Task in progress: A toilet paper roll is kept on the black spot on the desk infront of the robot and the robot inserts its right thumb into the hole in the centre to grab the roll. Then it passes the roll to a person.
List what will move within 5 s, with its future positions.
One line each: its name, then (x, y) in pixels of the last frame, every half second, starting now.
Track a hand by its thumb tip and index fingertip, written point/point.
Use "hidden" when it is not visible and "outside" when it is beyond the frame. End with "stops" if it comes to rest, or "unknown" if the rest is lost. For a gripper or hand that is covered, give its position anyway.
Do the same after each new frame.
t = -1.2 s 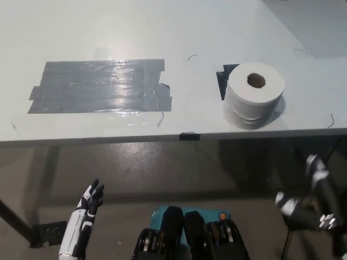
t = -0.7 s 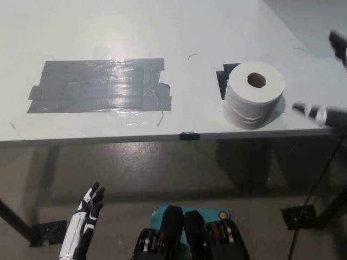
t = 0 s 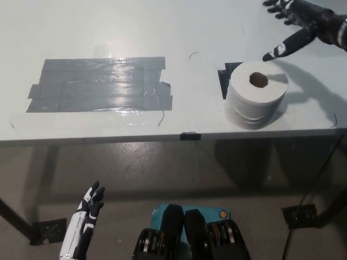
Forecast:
left robot hand: (102, 203)/(98, 182) (104, 193)/(99, 172) (105, 188)/(100, 167) (106, 187)/(101, 166) (107, 187)/(102, 166) (107, 185)/(103, 164) (108, 182)/(103, 162) (108, 181)/(103, 160) stops
right robot hand: (264, 58)/(264, 3) (251, 63)/(246, 21) (258, 75)/(251, 36) (262, 76)/(249, 38) (259, 76)/(248, 37) (257, 79)/(244, 40) (255, 83)/(243, 44) (255, 88)/(242, 50) (253, 90)/(240, 54) (250, 91)/(237, 58) (251, 89)/(242, 63)

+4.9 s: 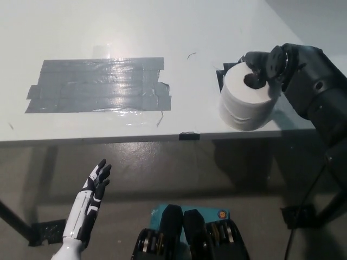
white toilet paper roll: (250, 96) (253, 89) (262, 79) (274, 63) (275, 41) (271, 25) (210, 6) (207, 25) (202, 29) (183, 8) hidden
left robot hand: (108, 180)/(105, 159) (109, 174)/(105, 154) (115, 153)/(111, 133) (118, 141)/(114, 121) (118, 142)/(115, 121) (118, 146)/(115, 125) (118, 145)/(115, 125) (115, 149)/(115, 123) (117, 150)/(115, 122) (118, 149)/(115, 121) (119, 136)/(118, 108)
right robot hand: (250, 90)/(239, 64) (256, 82)/(258, 58) (267, 77)/(270, 60) (277, 66)/(281, 51) (278, 47)/(283, 33) (274, 31)/(279, 16) (220, 11)/(223, 1) (214, 26)/(224, 5) (210, 31)/(222, 2) outside outside
human hand: outside outside outside outside (188, 17)/(203, 39) (157, 48)/(177, 94) (165, 27)/(185, 80) (178, 6)/(177, 64) (179, 1)/(175, 60) (157, 0)/(151, 27) outside

